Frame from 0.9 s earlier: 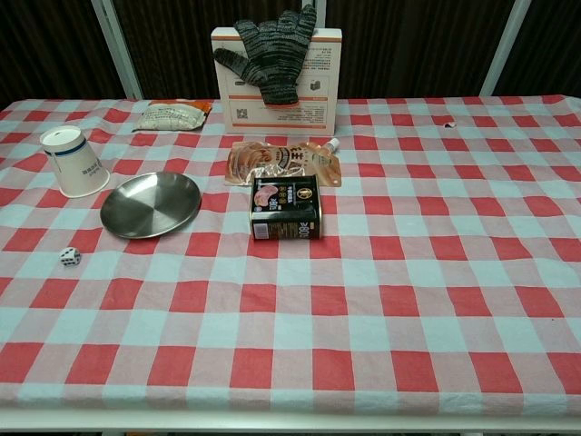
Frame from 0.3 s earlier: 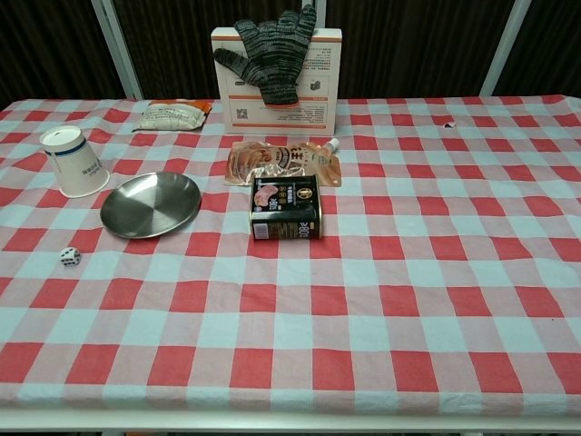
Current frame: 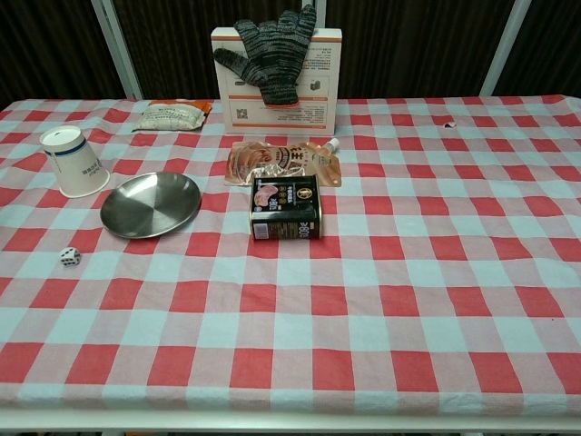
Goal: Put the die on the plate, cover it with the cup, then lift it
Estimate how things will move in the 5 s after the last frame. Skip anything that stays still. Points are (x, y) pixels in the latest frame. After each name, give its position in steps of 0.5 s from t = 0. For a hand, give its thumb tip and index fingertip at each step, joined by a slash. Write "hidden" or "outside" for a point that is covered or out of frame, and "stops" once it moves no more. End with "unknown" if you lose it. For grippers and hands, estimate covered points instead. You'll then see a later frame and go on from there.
white die: (70, 257) (70, 257) (70, 257) (74, 243) (118, 212) (135, 208) (140, 210) stops
white paper cup: (74, 162) (74, 162) (74, 162) (74, 162) (74, 162) (74, 162) (74, 162) (74, 162) (74, 161) (84, 159) (126, 166)
five-fingered robot hand: outside (18, 267)/(47, 222) (54, 268)/(71, 241) (68, 251)/(75, 231) (113, 219)/(117, 201) (77, 181)/(85, 153) (24, 158)/(30, 118) (48, 167)/(47, 124) (78, 164)/(76, 129) (82, 159)/(73, 125) (122, 169)/(121, 128)

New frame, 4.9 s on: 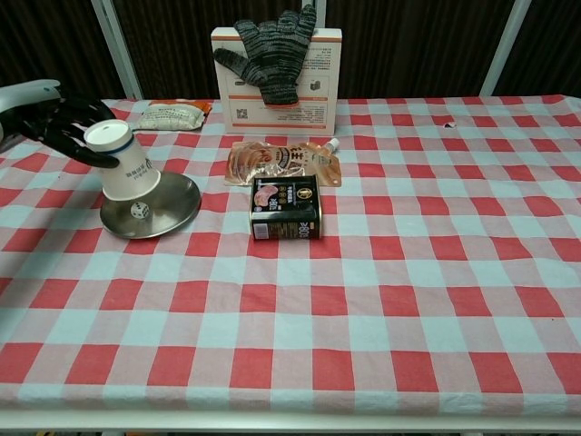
white die: (140, 210) hidden hidden hidden hidden hidden hidden hidden hidden (123, 191) (123, 191)
white paper cup: (122, 161) (143, 188) (126, 183) (128, 183) (125, 180) (130, 184) (119, 176) (123, 179) (106, 150) (92, 134) (93, 145)
round steel plate: (151, 205) (151, 205) (143, 201) (140, 201) (138, 201) (135, 200) (132, 199) (136, 203) (130, 199) (125, 196) (125, 196)
five-fingered robot hand: (117, 163)/(116, 123) (140, 192)/(142, 150) (123, 186)/(122, 146) (125, 186)/(124, 146) (123, 183)/(122, 143) (126, 188)/(127, 147) (117, 179)/(114, 138) (120, 183)/(119, 143) (104, 154)/(96, 114) (88, 132)/(72, 92) (84, 134)/(64, 93)

